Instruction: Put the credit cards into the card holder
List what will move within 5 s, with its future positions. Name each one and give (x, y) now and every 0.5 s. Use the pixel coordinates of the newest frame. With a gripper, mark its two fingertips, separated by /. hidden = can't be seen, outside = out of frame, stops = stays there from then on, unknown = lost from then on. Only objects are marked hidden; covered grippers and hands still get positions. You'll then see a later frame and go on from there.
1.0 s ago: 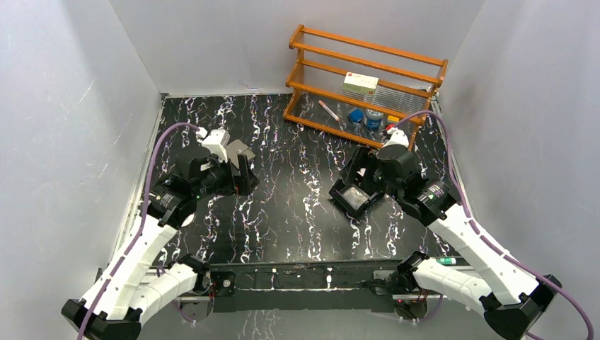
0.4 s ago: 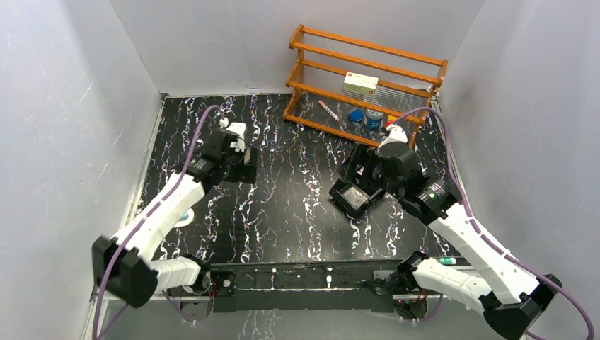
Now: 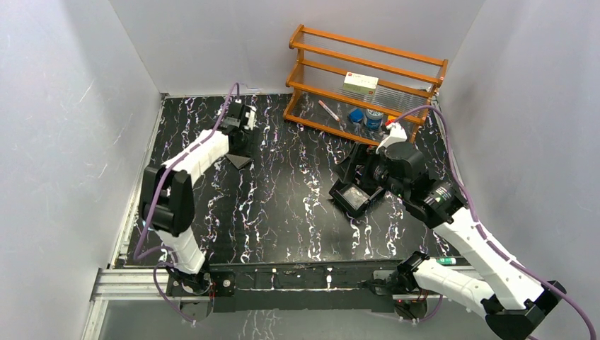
grey card holder: (239, 158) (239, 158) (243, 158) (251, 162) (255, 163) (257, 160) (258, 156) (262, 161) (271, 176) stops
robot's left gripper: (232, 152)/(249, 155) (236, 150)/(249, 153) (243, 153)/(245, 153) (254, 160)/(260, 161) (252, 159)/(260, 161) (254, 153)/(262, 156) (258, 150)/(263, 152) (260, 154)/(262, 155) (276, 177)/(277, 177) (274, 164)/(282, 164) (273, 172)/(280, 175)
robot's right gripper: (335, 167)/(359, 169) (335, 166)/(359, 167) (335, 166)/(358, 168) (334, 169)/(356, 171) (335, 169)/(357, 171) (334, 170)/(355, 172) (334, 171)/(355, 173) (328, 174)/(347, 177) (308, 188)/(321, 192) (303, 190)/(316, 193) (307, 188)/(321, 191)

